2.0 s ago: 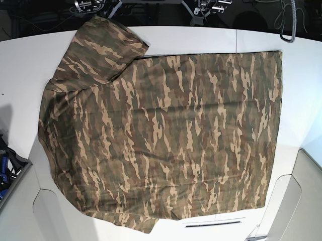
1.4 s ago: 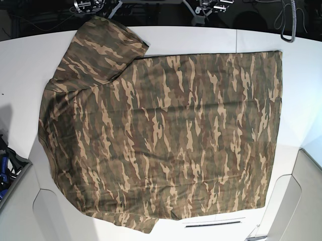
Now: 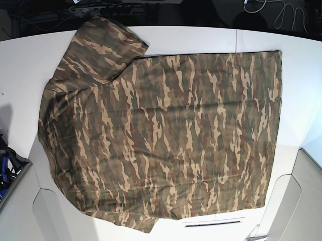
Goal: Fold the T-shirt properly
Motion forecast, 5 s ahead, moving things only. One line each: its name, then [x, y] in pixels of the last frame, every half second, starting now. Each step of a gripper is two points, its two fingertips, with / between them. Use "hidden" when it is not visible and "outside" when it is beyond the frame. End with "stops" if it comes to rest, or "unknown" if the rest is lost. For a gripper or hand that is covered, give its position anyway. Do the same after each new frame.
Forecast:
camouflage T-shirt: [158, 130] [158, 130] [158, 130] [158, 130] [158, 130] [158, 130] [158, 130] [158, 130] [158, 132] [157, 136] [158, 156]
robot's left gripper: outside [250, 4]/[244, 2] [284, 42]/[270, 39] [293, 56]/[277, 53] [301, 67]/[286, 66] [285, 66]/[272, 66] [273, 56]/[261, 56] [266, 61]/[265, 61] [266, 64]/[265, 64] [270, 91]/[269, 91] [280, 126]/[279, 125]
robot's right gripper: outside outside [65, 46]/[54, 49] [66, 45]/[54, 45] [99, 41]/[88, 41] [102, 41]/[90, 41] [102, 41]/[90, 41] [95, 41]/[95, 41] [96, 46]/[96, 46] [77, 79]/[77, 79] [67, 130]/[66, 130]

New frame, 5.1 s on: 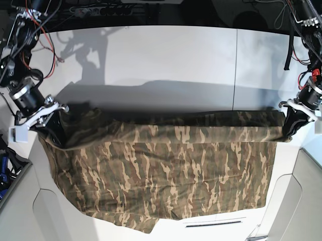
camouflage T-shirt: [158, 162] [159, 166] [160, 166] [159, 166] [159, 166] [159, 166] [159, 167] [159, 167] [158, 158] [155, 139] [153, 117]
robot's left gripper: [283, 134]/[282, 133] [279, 148]/[278, 148] [277, 151]/[272, 152] [295, 148]/[287, 151] [292, 131]/[282, 136] [278, 124]/[268, 130] [267, 127]/[258, 131] [267, 131]/[266, 132] [269, 131]/[268, 131] [273, 105]/[272, 105] [270, 78]/[269, 78]
robot's right gripper: [64, 141]/[63, 141] [83, 171]/[83, 171] [91, 176]/[82, 175] [57, 181]/[46, 176] [29, 149]/[20, 143] [39, 131]/[31, 124] [60, 143]/[52, 136] [57, 145]/[56, 145] [50, 132]/[49, 132] [46, 90]/[45, 90] [35, 64]/[34, 63]

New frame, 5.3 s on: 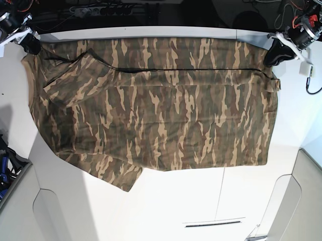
camouflage T-shirt: [152, 105] [152, 104] [152, 103] [152, 101] [152, 101] [152, 101] [152, 101] [152, 101] [151, 92] [146, 80] [146, 77]
robot's left gripper: [267, 65]/[265, 65] [266, 58]/[261, 57] [297, 74]/[287, 72] [293, 118]/[280, 117] [284, 146]/[272, 148] [273, 142]/[263, 147] [263, 143]/[260, 145] [268, 150]/[267, 150] [273, 144]/[272, 143] [271, 115]/[270, 115] [266, 103]/[266, 103]
robot's right gripper: [36, 53]/[35, 53] [36, 50]/[34, 49] [10, 84]/[1, 81] [6, 135]/outside [30, 156]/[22, 151] [52, 150]/[43, 144] [60, 148]/[60, 147] [60, 154]/[59, 154] [45, 138]/[44, 137] [32, 117]/[31, 117] [36, 114]/[24, 110]

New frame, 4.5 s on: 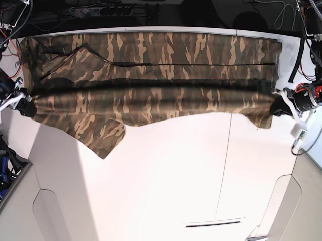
camouflage T-shirt: [146, 80] [146, 77] [146, 76] [146, 76] [147, 76] [147, 71] [148, 67] stops
robot's left gripper: [271, 115]/[270, 115] [266, 103]/[266, 103] [266, 100]/[265, 99] [266, 101]/[265, 100] [265, 102]/[265, 101] [269, 100]/[269, 100] [270, 82]/[269, 82] [276, 81]/[266, 74] [304, 96]/[294, 91] [294, 82]/[281, 79] [282, 70]/[270, 69]
robot's right gripper: [32, 117]/[31, 117] [36, 114]/[24, 110] [52, 140]/[39, 136] [94, 131]/[80, 130] [88, 132]/[88, 132] [49, 125]/[48, 125] [42, 82]/[42, 82] [48, 78]/[34, 77] [21, 101]/[4, 101] [32, 96]/[32, 96] [45, 71]/[44, 71]

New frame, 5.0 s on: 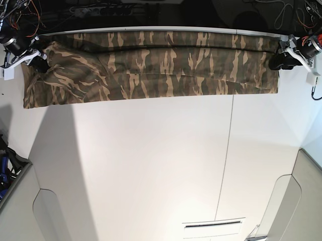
camouflage T-shirt: [148, 66] [148, 66] [147, 66] [159, 73] [179, 79] [169, 79] [158, 79] [158, 79] [159, 79] [159, 81] [141, 95]
robot's left gripper: [282, 70]/[270, 69] [277, 70]/[264, 67] [255, 67]/[253, 67] [276, 96]/[274, 96] [295, 116]/[293, 115] [239, 108]/[237, 107] [197, 102]/[183, 90] [175, 103]/[161, 93] [173, 100]/[159, 90] [177, 103]/[164, 92] [215, 116]/[201, 109]
robot's right gripper: [45, 71]/[44, 71] [45, 74]/[45, 74] [45, 75]/[45, 75] [40, 94]/[40, 94] [39, 95]/[39, 95] [39, 96]/[39, 96] [45, 89]/[45, 89] [55, 70]/[46, 66] [100, 70]/[90, 68] [114, 71]/[111, 71] [74, 93]/[73, 93]

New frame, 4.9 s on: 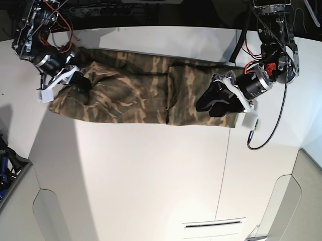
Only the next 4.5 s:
camouflage T-shirt: [149, 89] [109, 118] [97, 132] [116, 126] [120, 126] [120, 124] [122, 123] [124, 122] [149, 116] [167, 110]
robot's left gripper: [209, 115]/[196, 107] [217, 106]/[204, 99] [197, 82]/[184, 74] [196, 84]/[183, 75] [191, 84]/[186, 80] [168, 86]/[165, 82] [116, 89]/[116, 88] [132, 95]/[131, 94] [175, 123]/[175, 123] [183, 143]/[183, 142]
robot's right gripper: [88, 89]/[87, 89] [28, 122]/[27, 122] [60, 163]/[59, 163] [148, 124]/[139, 133] [160, 127]/[150, 137] [119, 186]/[118, 186] [107, 184]/[106, 184] [98, 153]/[98, 153] [123, 124]/[122, 124] [154, 102]/[154, 102]

